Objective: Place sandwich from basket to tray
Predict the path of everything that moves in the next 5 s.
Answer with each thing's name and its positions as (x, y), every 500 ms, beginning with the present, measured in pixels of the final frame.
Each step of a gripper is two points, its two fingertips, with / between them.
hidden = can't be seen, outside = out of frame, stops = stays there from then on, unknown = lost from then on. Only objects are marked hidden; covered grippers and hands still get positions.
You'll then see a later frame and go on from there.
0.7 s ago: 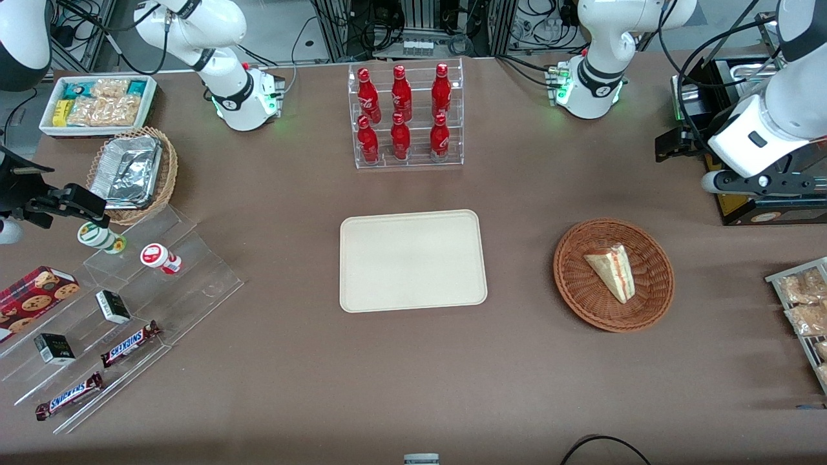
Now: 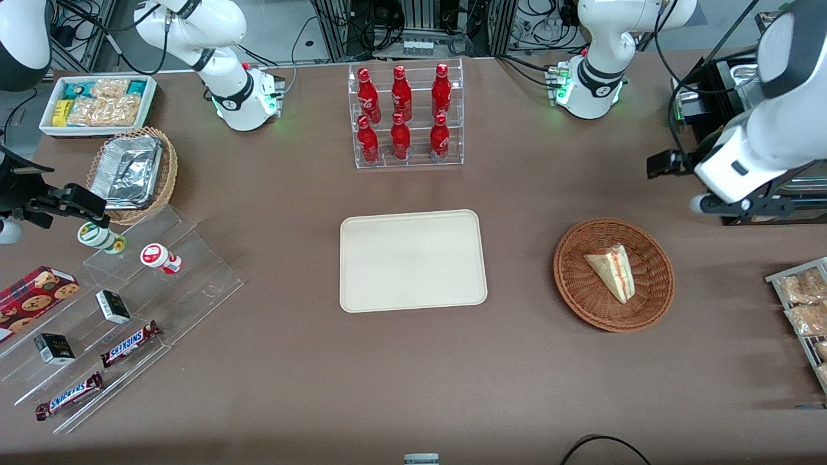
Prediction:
triangular sandwich: (612, 271) (612, 271) (612, 271) (612, 271) (612, 271) (612, 271) (614, 271) (591, 267) (534, 265) (478, 265) (435, 264)
gripper: (651, 173)/(700, 175) (627, 210)/(669, 211) (614, 230)/(653, 227) (617, 254)/(647, 235) (609, 258)/(636, 238) (602, 266)/(629, 247) (608, 265)/(619, 256) (602, 250)/(608, 248) (533, 246)/(539, 245) (470, 249)/(476, 248) (430, 249)/(435, 248)

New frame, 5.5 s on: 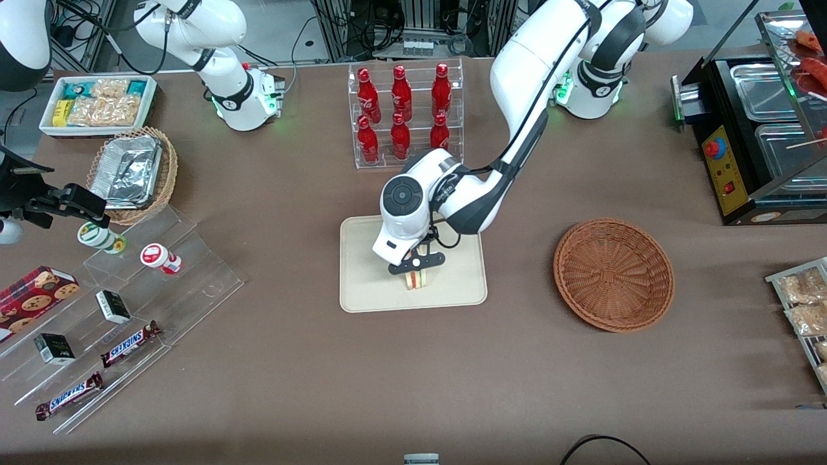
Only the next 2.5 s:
gripper: (410, 248)/(415, 246) (401, 250)/(417, 246) (391, 245)/(426, 236) (426, 242)/(466, 237) (503, 244)/(546, 243) (578, 223)/(623, 228)

